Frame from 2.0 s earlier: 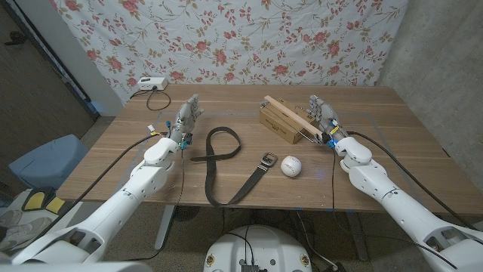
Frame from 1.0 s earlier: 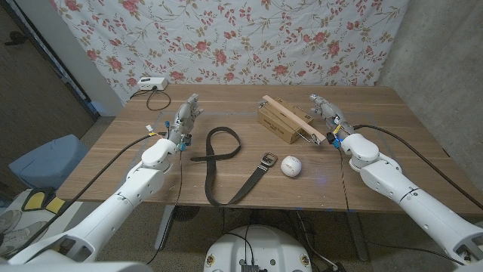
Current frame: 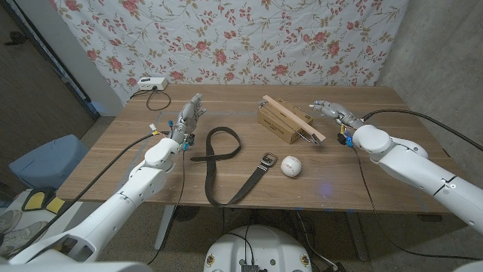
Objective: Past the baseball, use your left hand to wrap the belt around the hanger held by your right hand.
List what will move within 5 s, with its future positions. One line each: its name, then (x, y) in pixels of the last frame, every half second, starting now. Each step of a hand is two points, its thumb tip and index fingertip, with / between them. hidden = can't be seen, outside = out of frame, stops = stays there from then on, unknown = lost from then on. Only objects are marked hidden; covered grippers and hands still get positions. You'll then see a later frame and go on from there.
left robot hand: (205, 110)/(201, 94) (206, 110)/(201, 94) (206, 110)/(202, 93) (208, 111)/(203, 92) (208, 112)/(204, 92) (208, 112)/(204, 92) (207, 112)/(202, 91) (206, 112)/(201, 92) (206, 111)/(201, 92) (208, 110)/(203, 90) (211, 107)/(214, 94)
right robot hand: (318, 115)/(309, 106) (317, 120)/(307, 112) (317, 124)/(306, 119) (316, 129)/(306, 125) (316, 134)/(304, 127) (315, 138)/(303, 130) (313, 138)/(303, 130) (311, 136)/(305, 127) (309, 132)/(310, 122) (308, 129)/(313, 117) (312, 127)/(316, 114)

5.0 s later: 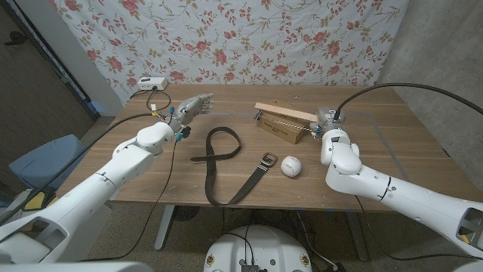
wooden clip hanger: (291, 115) (293, 107) (295, 104) (297, 102) (298, 99) (299, 98) (300, 99) stops
left robot hand: (211, 107)/(214, 94) (215, 109)/(220, 100) (224, 114)/(222, 106) (226, 122)/(226, 116) (226, 131)/(224, 125) (229, 138)/(226, 130) (229, 146)/(229, 138) (228, 153)/(234, 145) (226, 156)/(235, 150) (224, 156)/(234, 151) (223, 153)/(232, 149)
right robot hand: (312, 127)/(316, 114) (314, 123)/(321, 111) (317, 121)/(325, 109) (318, 119)/(327, 107) (319, 117)/(328, 105) (320, 116)/(329, 104) (321, 116)/(330, 105) stops

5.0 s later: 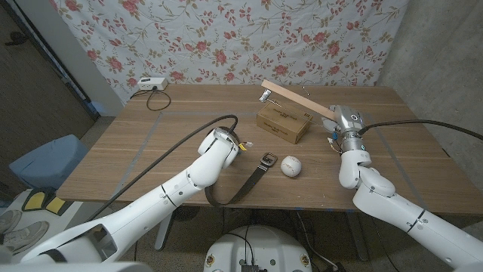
wooden clip hanger: (301, 102) (298, 99) (294, 95) (293, 95) (292, 94) (290, 94) (289, 94) (287, 94) (283, 94) (281, 93) (285, 85)
black belt with buckle: (228, 166) (230, 165) (235, 162) (240, 156) (246, 149) (252, 141) (257, 131) (263, 120) (269, 105) (272, 94) (275, 89)
left robot hand: (223, 153)/(232, 149) (232, 145)/(237, 139) (244, 134)/(248, 127) (257, 120)/(260, 112) (270, 105)/(273, 97) (280, 86)/(282, 76) (287, 62)/(290, 52) (294, 37)/(297, 27) (297, 11)/(300, 2) outside outside
right robot hand: (322, 119)/(331, 107) (320, 116)/(329, 104) (318, 113)/(326, 100) (316, 112)/(324, 99) (314, 111)/(321, 98) (313, 111)/(319, 97) (314, 112)/(318, 97) (313, 112)/(316, 96) (310, 112)/(311, 95) (308, 110)/(308, 93) (310, 106)/(314, 89)

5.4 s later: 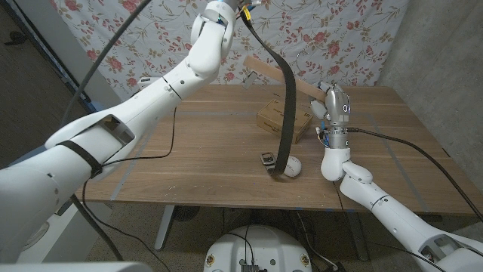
wooden clip hanger: (288, 79) (291, 72) (294, 67) (296, 62) (299, 56) (301, 51) (305, 56) (309, 60) (309, 64) stops
black belt with buckle: (277, 85) (279, 89) (279, 94) (283, 94) (287, 94) (291, 94) (297, 99) (302, 104) (311, 97) (313, 85) (313, 73)
left robot hand: (243, 11)/(238, 3) (241, 37)/(238, 28) (245, 61)/(243, 52) (253, 80)/(253, 71) (260, 98)/(262, 90) (268, 116)/(272, 110) (283, 122)/(287, 114) (299, 128)/(303, 119) (321, 97)/(325, 88) (346, 56)/(346, 41) (365, 22)/(360, 12)
right robot hand: (312, 102)/(319, 85) (314, 97)/(321, 80) (314, 93)/(323, 77) (316, 88)/(326, 73) (319, 84)/(330, 70) (321, 79)/(333, 66) (325, 82)/(337, 70) (329, 85)/(340, 75) (331, 88)/(340, 78) stops

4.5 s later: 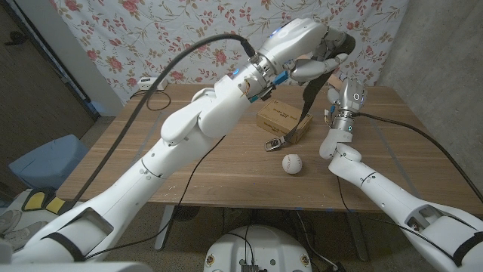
wooden clip hanger: (309, 65) (309, 67) (306, 69) (303, 70) (299, 73) (290, 77) (287, 80) (288, 80) (288, 78) (287, 73) (288, 64)
black belt with buckle: (313, 85) (313, 73) (308, 67) (302, 66) (296, 66) (289, 70) (285, 71) (280, 74) (277, 80) (279, 85) (281, 83)
left robot hand: (346, 56)/(346, 41) (365, 22)/(360, 12) outside outside outside outside outside outside (240, 36)/(243, 23) (245, 58)/(249, 48) (259, 74)/(261, 65)
right robot hand: (331, 90)/(340, 79) (330, 90)/(340, 79) (328, 91)/(338, 79) (326, 93)/(335, 81) (322, 95)/(331, 83) (317, 96)/(320, 81) (316, 96)/(316, 79) (317, 95)/(317, 78) (317, 93)/(317, 76) (316, 90)/(319, 73) (314, 82)/(320, 67)

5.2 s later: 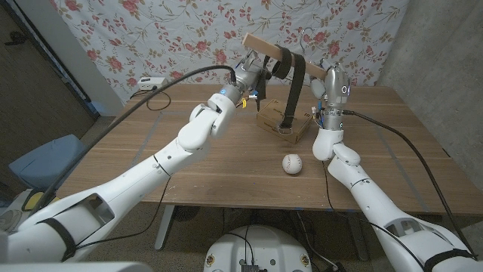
wooden clip hanger: (289, 60) (288, 59) (291, 59) (293, 60) (293, 59) (291, 56) (287, 59) (285, 64) (283, 66) (280, 57) (276, 60)
black belt with buckle: (281, 81) (278, 82) (281, 85) (286, 91) (290, 91) (294, 82) (291, 75) (286, 71) (282, 65) (278, 57) (275, 56)
left robot hand: (263, 79)/(264, 69) (258, 90)/(260, 80) (260, 104)/(261, 93) (272, 116)/(273, 105) (284, 122)/(286, 110) (297, 110)/(299, 97) (304, 75)/(306, 61) (306, 37)/(307, 23) (302, 9)/(298, 4) outside outside
right robot hand: (313, 79)/(319, 64) (309, 78)/(316, 64) (309, 79)/(317, 66) (311, 77)/(318, 65) (310, 75)/(318, 64) (307, 74)/(317, 63) (305, 78)/(315, 66) (305, 81)/(311, 68) (303, 82)/(310, 69) (301, 84)/(309, 71) (300, 85)/(307, 71)

